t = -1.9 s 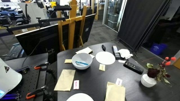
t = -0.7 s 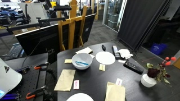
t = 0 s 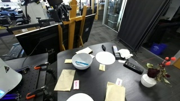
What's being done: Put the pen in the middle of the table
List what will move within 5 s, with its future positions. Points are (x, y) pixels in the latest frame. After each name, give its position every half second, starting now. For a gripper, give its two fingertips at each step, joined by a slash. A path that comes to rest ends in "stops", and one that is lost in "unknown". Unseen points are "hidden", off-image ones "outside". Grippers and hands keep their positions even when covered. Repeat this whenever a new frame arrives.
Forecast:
gripper: (64, 27)/(68, 21) (71, 42)/(76, 34) (75, 51)/(80, 44) (78, 58)/(82, 51) (79, 60)/(83, 53) (81, 60)/(85, 54) (81, 60)/(85, 54) (81, 60)/(85, 54) (82, 61)/(87, 54) (82, 63)/(87, 56) (81, 66)/(86, 59)

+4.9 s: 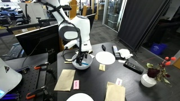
blue pen: (82, 63) (82, 63) (83, 62) (84, 60) (86, 58) (88, 52) (91, 51) (94, 51) (96, 52) (100, 58) (104, 63)
gripper: (81, 65)/(86, 58) (81, 67)/(86, 60) (83, 67)/(85, 63) (85, 65)/(85, 64) (88, 60)/(88, 59) (90, 54)/(90, 53) (95, 53)/(95, 52) (96, 54)/(96, 53) (100, 53)/(100, 52) (105, 58)/(105, 57) (108, 65)/(107, 64)

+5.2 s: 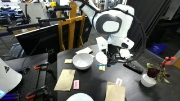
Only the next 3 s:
blue pen: (106, 65) (108, 67) (108, 70) (107, 71) stops
gripper: (109, 67)/(108, 65) (112, 69)/(111, 68) (111, 72)/(111, 70) (110, 74)/(109, 71) (116, 71)/(113, 63) (117, 61)/(114, 52) (110, 53)/(107, 44)

